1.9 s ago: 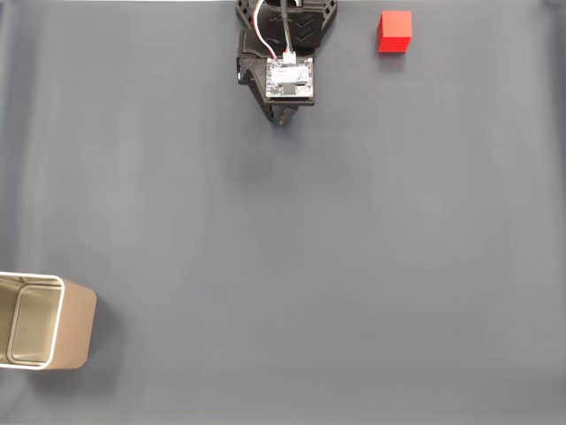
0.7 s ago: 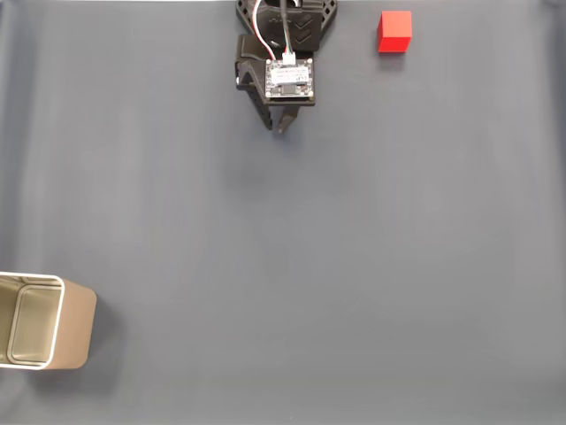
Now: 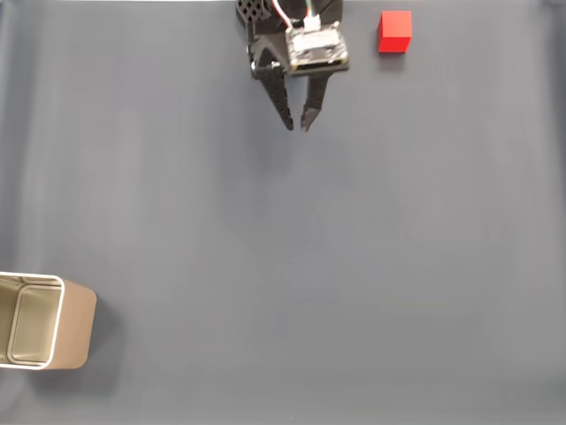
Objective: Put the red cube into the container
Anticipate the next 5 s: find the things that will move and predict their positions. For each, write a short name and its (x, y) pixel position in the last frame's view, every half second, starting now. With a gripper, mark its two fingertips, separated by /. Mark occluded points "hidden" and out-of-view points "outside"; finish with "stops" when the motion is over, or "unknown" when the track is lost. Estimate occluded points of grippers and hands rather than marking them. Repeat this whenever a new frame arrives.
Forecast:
gripper: (292, 127)/(293, 127) (350, 80)/(354, 78) (374, 45)/(389, 27) (386, 35)/outside (374, 24)/outside (376, 33)/outside (381, 38)/outside (382, 47)/outside (402, 51)/outside (401, 49)/(412, 3) (396, 51)/(403, 25)

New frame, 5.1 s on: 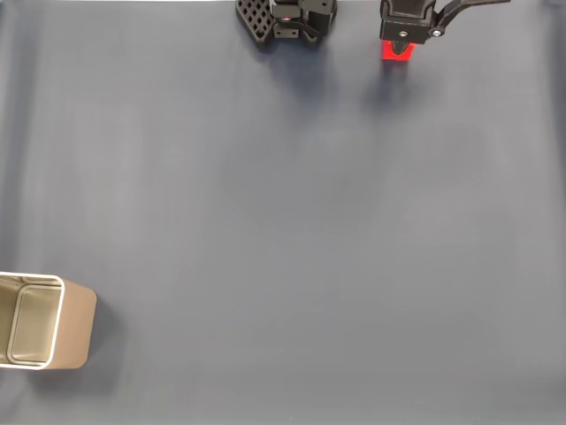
red cube: (398, 40) (396, 47) (324, 103) (240, 166) (143, 219) (54, 263) (6, 294) (8, 302) (2, 307) (51, 331) (41, 335)
gripper: (395, 53)/(400, 31) (392, 57)/(397, 41) (386, 123)/(401, 110) (272, 182)/(295, 181) (128, 213)/(153, 222) (46, 256)/(69, 268) outside/(11, 299) outside/(13, 305) outside/(6, 312) outside/(16, 339) outside/(31, 359)

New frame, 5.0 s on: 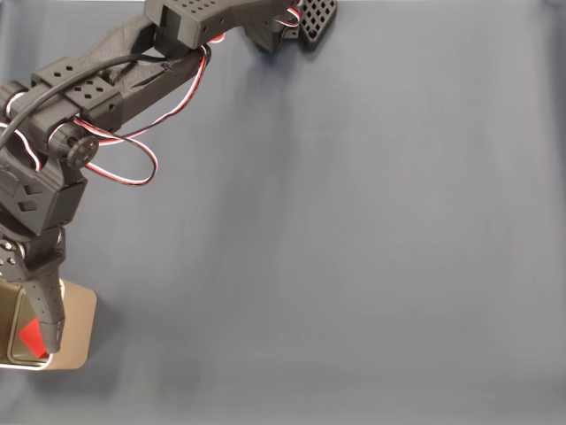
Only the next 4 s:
gripper: outside/(31, 358) outside/(22, 359) (31, 296)/(32, 296) (189, 253)/(189, 253) (250, 184)/(250, 184) (266, 165)/(267, 165) (271, 124)/(272, 124) (273, 109)/(273, 109) (273, 110)/(273, 110)

